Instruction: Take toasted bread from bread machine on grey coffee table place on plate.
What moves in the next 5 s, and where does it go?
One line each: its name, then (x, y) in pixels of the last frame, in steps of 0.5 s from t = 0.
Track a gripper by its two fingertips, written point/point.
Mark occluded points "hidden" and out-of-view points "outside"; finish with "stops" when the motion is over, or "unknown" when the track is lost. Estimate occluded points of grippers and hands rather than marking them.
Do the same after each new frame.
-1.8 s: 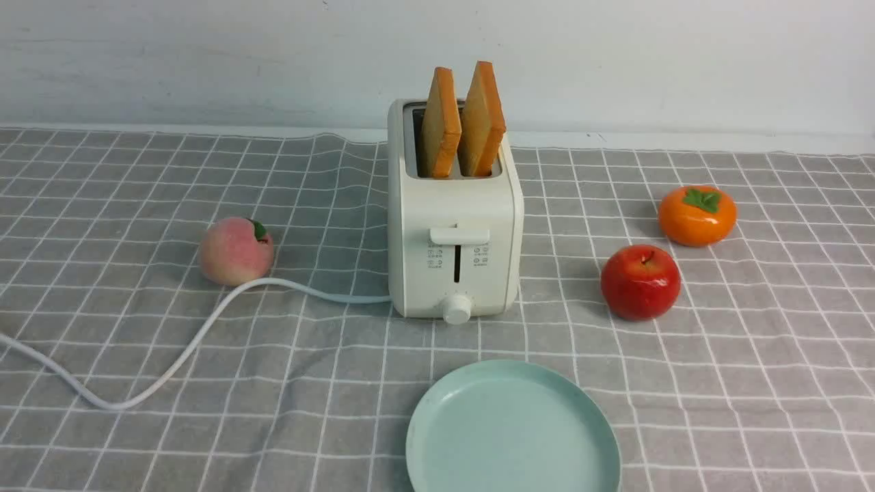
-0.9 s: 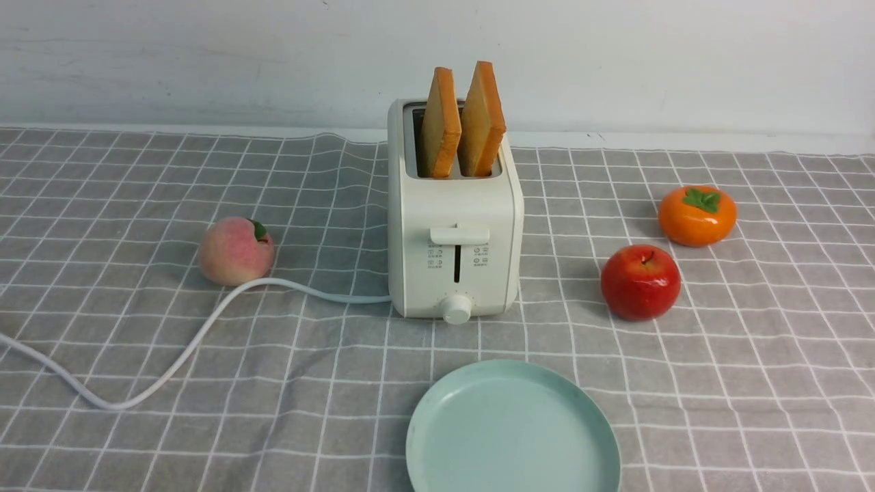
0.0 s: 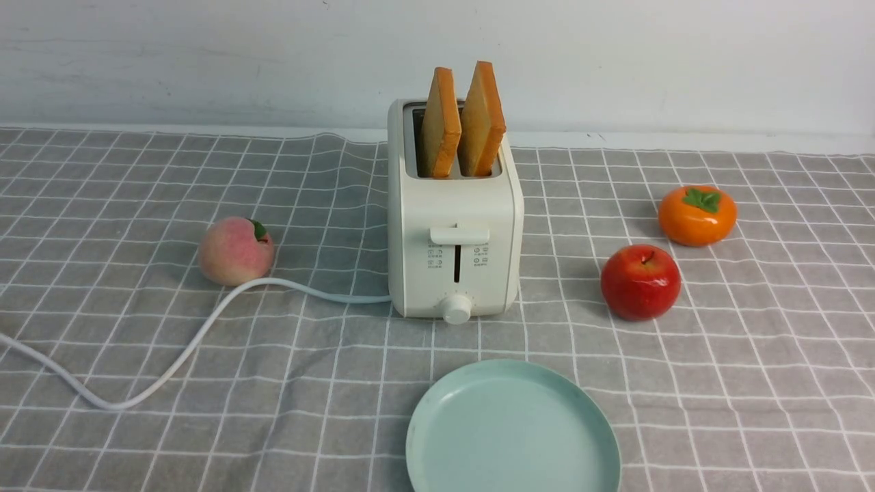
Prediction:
toasted bread slice: (481, 122) (481, 122) (481, 122) (481, 122) (481, 122) (481, 122) (483, 122) (495, 67) (689, 97) (528, 336) (474, 417)
robot's left gripper: outside outside outside (124, 232)/(157, 219) (273, 346)/(303, 337) (336, 392)/(367, 393) (334, 374)/(364, 375) (241, 268)/(275, 275) (213, 195)/(248, 202) (254, 217)/(288, 221) (255, 220)/(288, 224)
robot's right gripper: outside outside outside outside (673, 217)/(703, 221) (500, 99)/(535, 108) (480, 131)/(506, 136) (501, 78)/(511, 81) (753, 31)/(766, 33) (546, 353)/(554, 357) (505, 405)/(524, 408)

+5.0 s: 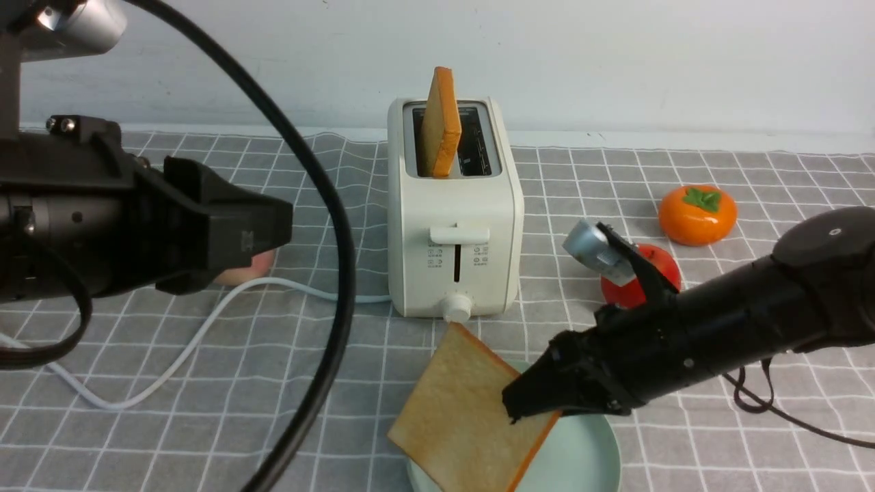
toasted bread slice: (474, 417) (489, 433) stops
toasted bread slice: (442, 124) (442, 124) (442, 124) (442, 124) (440, 124) (436, 124) (324, 49) (442, 269) (524, 426) (510, 442) (509, 444)
robot's left gripper: (255, 220)/(288, 224) (272, 178)/(310, 182) (368, 127)/(443, 141) (426, 105)/(496, 114) (430, 116)/(491, 129) (439, 119)/(459, 123) outside (516, 337)/(527, 338) (498, 366)/(516, 368) (405, 268)/(482, 278) (403, 202)/(422, 203)
robot's right gripper: (505, 405)/(524, 408) (640, 257)/(672, 257) (855, 245)/outside outside outside outside outside (870, 418)/outside (869, 417)/outside outside outside

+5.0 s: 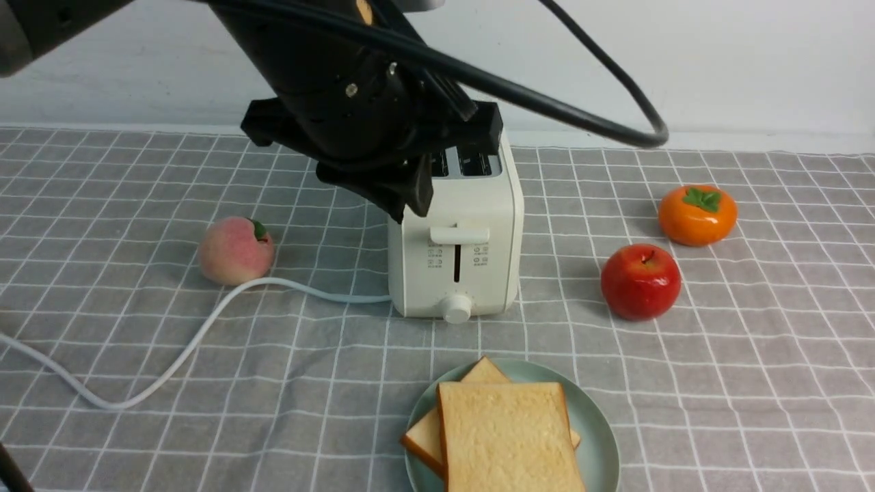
robot's left gripper: (403, 202)/(422, 203) (265, 270)/(265, 270) outside (69, 391)/(69, 391) (55, 376)/(55, 376) outside outside outside outside stops

